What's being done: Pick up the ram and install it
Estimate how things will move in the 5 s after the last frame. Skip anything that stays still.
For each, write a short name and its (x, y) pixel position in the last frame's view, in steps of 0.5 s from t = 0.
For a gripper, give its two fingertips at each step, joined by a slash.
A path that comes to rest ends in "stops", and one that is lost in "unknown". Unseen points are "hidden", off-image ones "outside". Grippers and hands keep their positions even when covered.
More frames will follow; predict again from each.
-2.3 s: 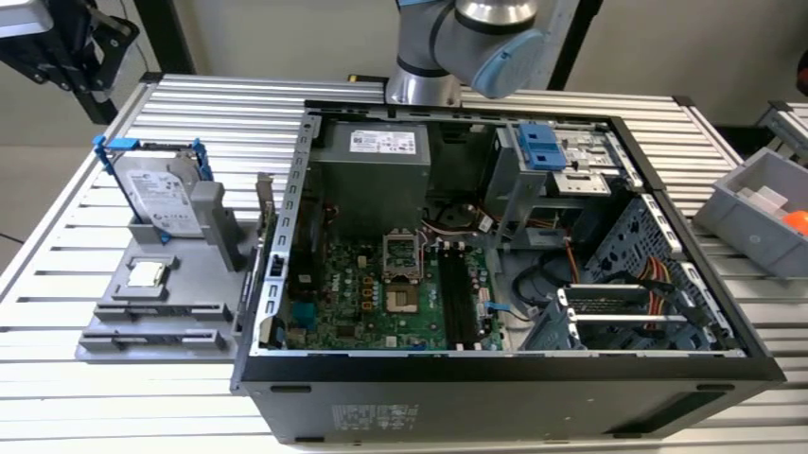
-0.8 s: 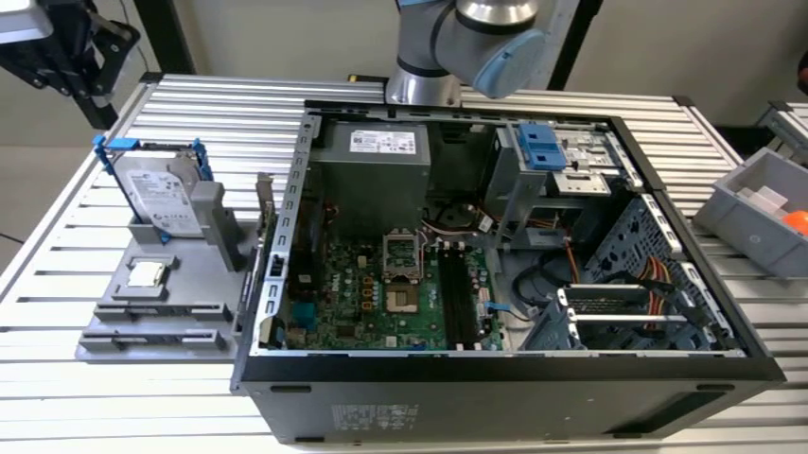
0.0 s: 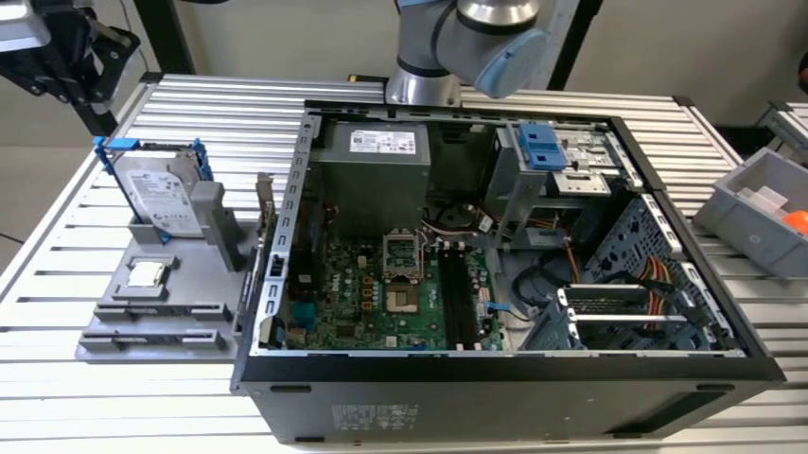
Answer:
gripper: (105, 129)/(105, 129) (105, 133)/(105, 133) (104, 135)/(104, 135) (104, 138)/(104, 138) (103, 140)/(103, 140) (102, 143)/(102, 143) stops

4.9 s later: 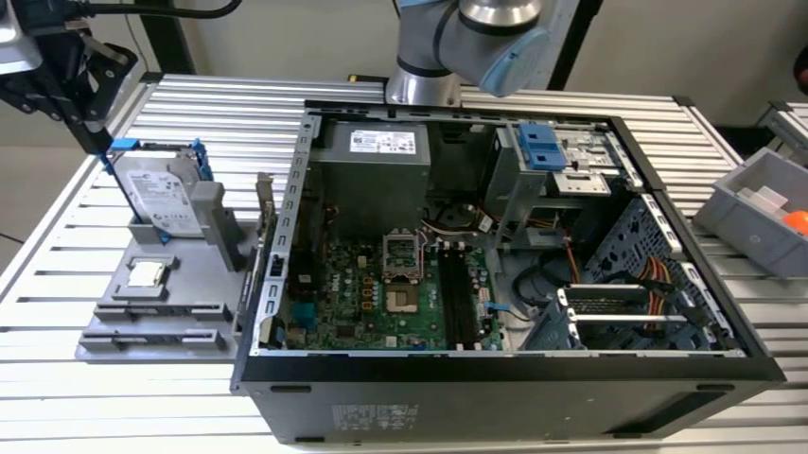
gripper: (100, 147)/(100, 147) (96, 153)/(96, 153) (93, 159)/(93, 159) (91, 164)/(91, 164) (89, 167)/(89, 167) stops

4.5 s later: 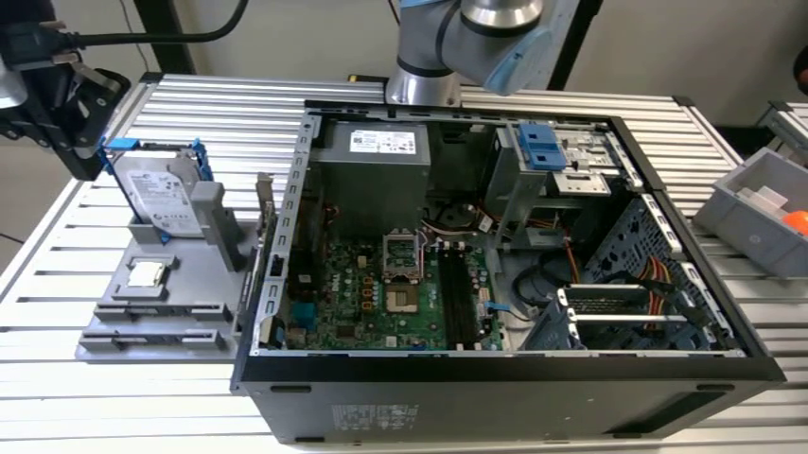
gripper: (91, 171)/(91, 171) (93, 171)/(93, 171) (96, 173)/(96, 173) (96, 176)/(96, 176) (96, 179)/(96, 179) (94, 183)/(94, 183) (90, 190)/(90, 190) (89, 194)/(89, 194) (89, 198)/(89, 198) (87, 203)/(87, 203) (85, 206)/(85, 206)

